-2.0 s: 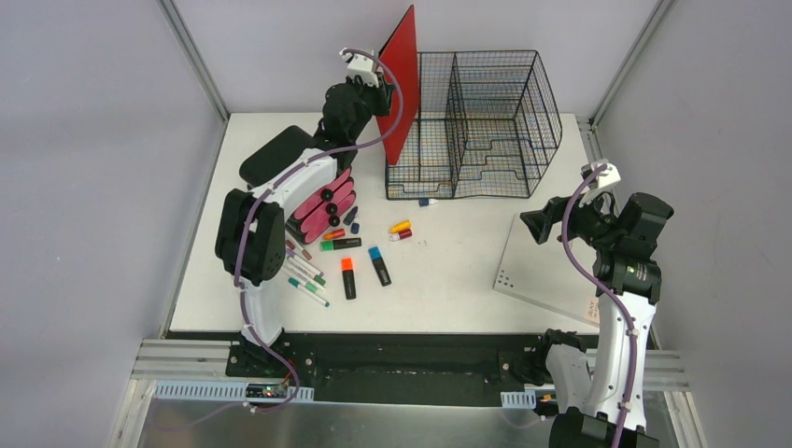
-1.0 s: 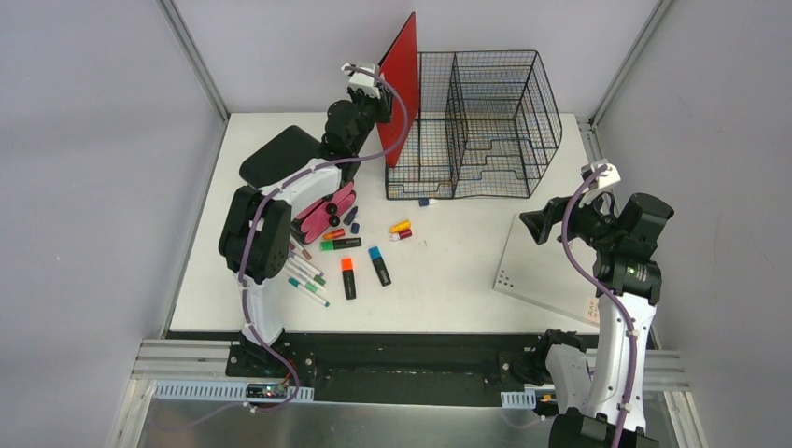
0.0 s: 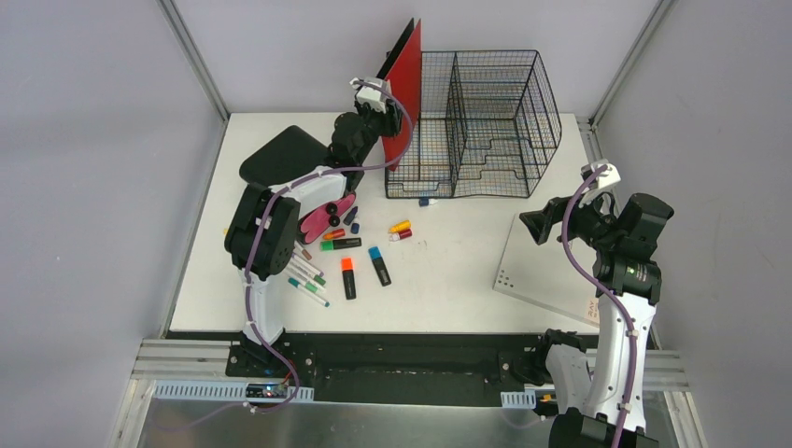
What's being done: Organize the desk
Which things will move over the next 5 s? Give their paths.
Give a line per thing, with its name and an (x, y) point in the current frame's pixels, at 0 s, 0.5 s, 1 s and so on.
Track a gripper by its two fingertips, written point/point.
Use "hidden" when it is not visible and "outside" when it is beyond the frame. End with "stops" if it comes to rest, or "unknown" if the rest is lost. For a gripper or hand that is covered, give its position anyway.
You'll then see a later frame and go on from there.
red binder: (401, 94) (403, 96) (408, 98) (407, 94) (410, 105) stops
robot's left gripper: (389, 101)/(403, 104) (395, 106)/(400, 107) (410, 108)/(415, 110) (401, 105)/(405, 107) (393, 106)/(414, 115) (377, 112)/(407, 120) (388, 211)/(407, 215) (429, 255)/(444, 262) (466, 271)/(481, 274) (484, 266)/(495, 266) (493, 271)/(500, 271)

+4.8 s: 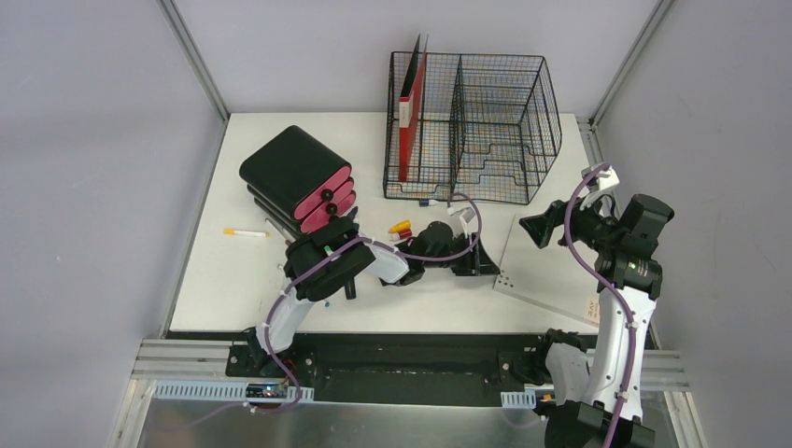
white binder: (556, 270) (556, 270) (557, 270) (559, 271) (556, 270) (532, 267) (506, 264) (497, 260) (488, 256) (484, 252) (480, 249)
robot's left gripper: (491, 271)/(499, 270) (496, 272)/(502, 272) (501, 272)/(506, 272) (505, 274)/(509, 274) (508, 276)/(508, 276) (471, 280)/(471, 280) (444, 276)/(444, 276) (432, 271)/(432, 271) (432, 266)/(432, 266) (430, 259)/(430, 259) (430, 257)/(430, 257)
robot's right gripper: (522, 219)/(551, 208) (522, 219)/(551, 208) (522, 219)/(551, 208) (522, 219)/(551, 208) (522, 219)/(551, 208) (519, 223)/(546, 210) (504, 239)/(526, 218) (482, 278)/(494, 246) (474, 303)/(478, 265) stops

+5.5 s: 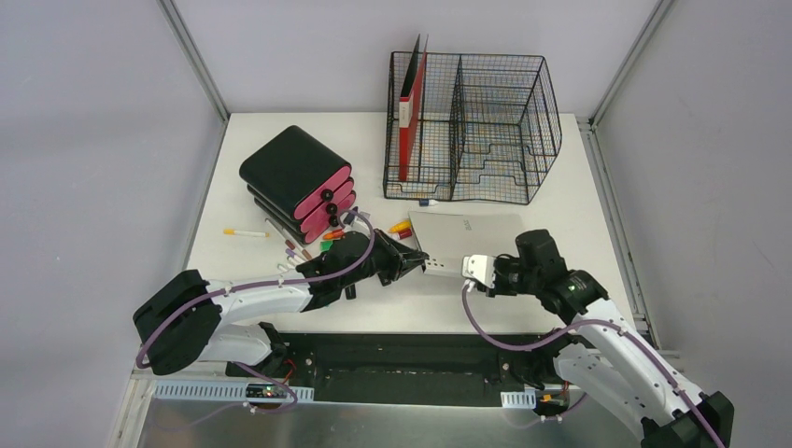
white binder: (471, 245) (470, 247) (472, 249) (474, 251) (474, 251) (473, 251) (467, 248) (456, 244) (419, 225) (418, 198) (420, 173)
robot's left gripper: (427, 255)/(427, 255) (427, 256)/(429, 251) (413, 259)/(419, 241) (406, 277)/(419, 257) (434, 280)/(450, 260) (451, 263)/(454, 257) (455, 261)/(457, 257) (428, 261)/(432, 259) (387, 249)/(393, 250) (393, 224)/(398, 228) (392, 201)/(398, 204)
robot's right gripper: (481, 279)/(481, 272) (482, 274)/(483, 267) (481, 275)/(482, 268) (481, 275)/(483, 268) (481, 275)/(482, 268) (481, 276)/(482, 269) (481, 291)/(483, 269) (486, 303)/(493, 263) (498, 276)/(520, 241) (508, 262)/(537, 233) (510, 261)/(539, 233)

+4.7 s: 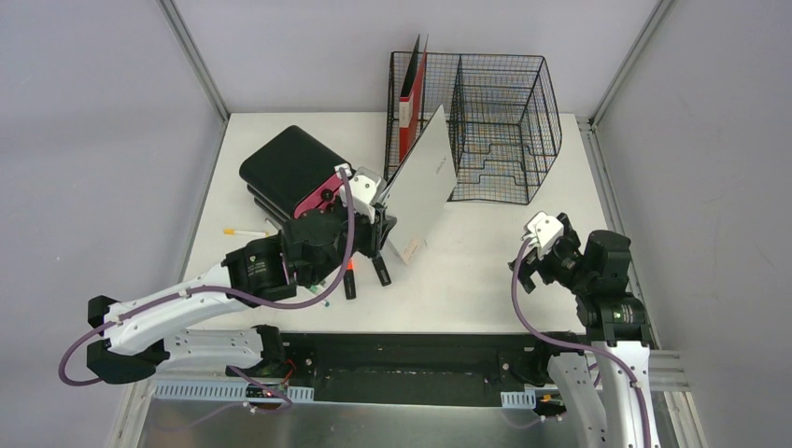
white binder: (418, 186) (422, 162) (428, 133) (437, 114) (442, 97) (447, 94) (443, 94) (444, 97) (442, 101) stops
robot's left gripper: (388, 213)/(394, 217) (396, 186)/(402, 189) (409, 150)/(416, 153) (426, 122)/(433, 124) (434, 102)/(440, 104) (440, 97)/(446, 99) (436, 95)/(441, 96) (437, 102)/(443, 104) (432, 109)/(438, 111) (428, 107)/(456, 118) (418, 147)/(446, 165)

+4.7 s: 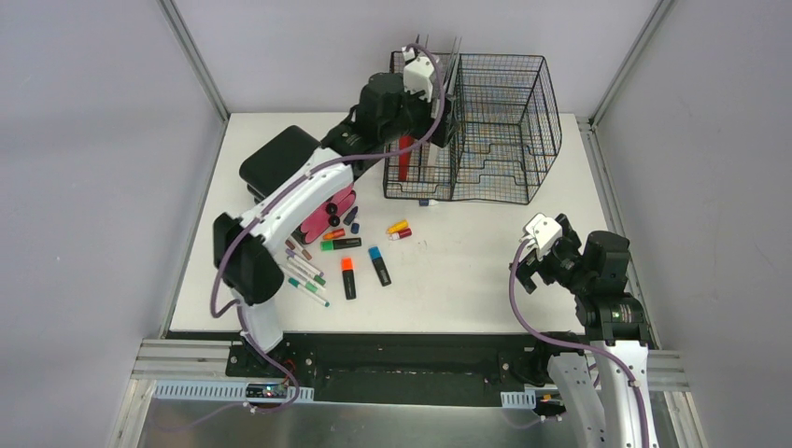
robot's left gripper: (427, 109)/(459, 123) (411, 178)/(436, 195) (388, 213)/(412, 231) (377, 239)/(402, 252) (373, 243)/(399, 252) (339, 226)/(372, 224) (325, 196)/(346, 191) (321, 195)/(336, 191) (319, 194)/(334, 190) (318, 194)/(327, 191) (317, 199)/(326, 196)

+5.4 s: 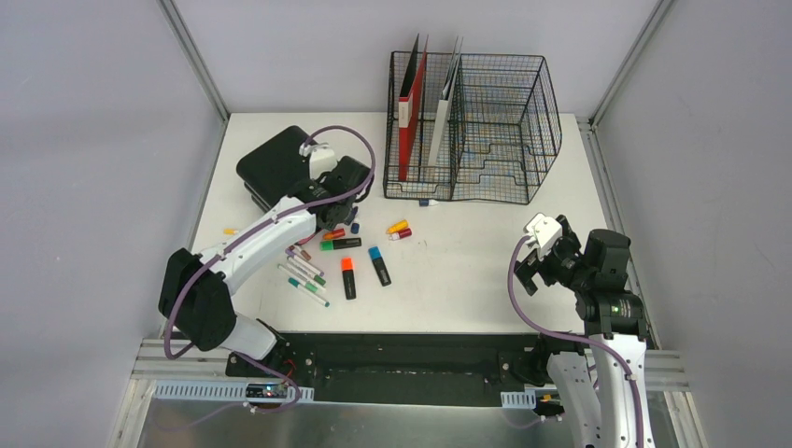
black highlighter with orange cap: (349, 278) (349, 278) (349, 278) hidden hidden hidden hidden (368, 261) hidden hidden (323, 199)
robot's left gripper: (322, 207)/(332, 204) (331, 223)/(350, 220) (333, 235)/(368, 241) (348, 279)/(375, 290) (333, 274)/(362, 279) (343, 276)/(360, 276) (352, 275)/(359, 275) (364, 272)/(371, 275) (354, 240)/(361, 247) (339, 211)/(345, 218) (316, 198)/(323, 203)

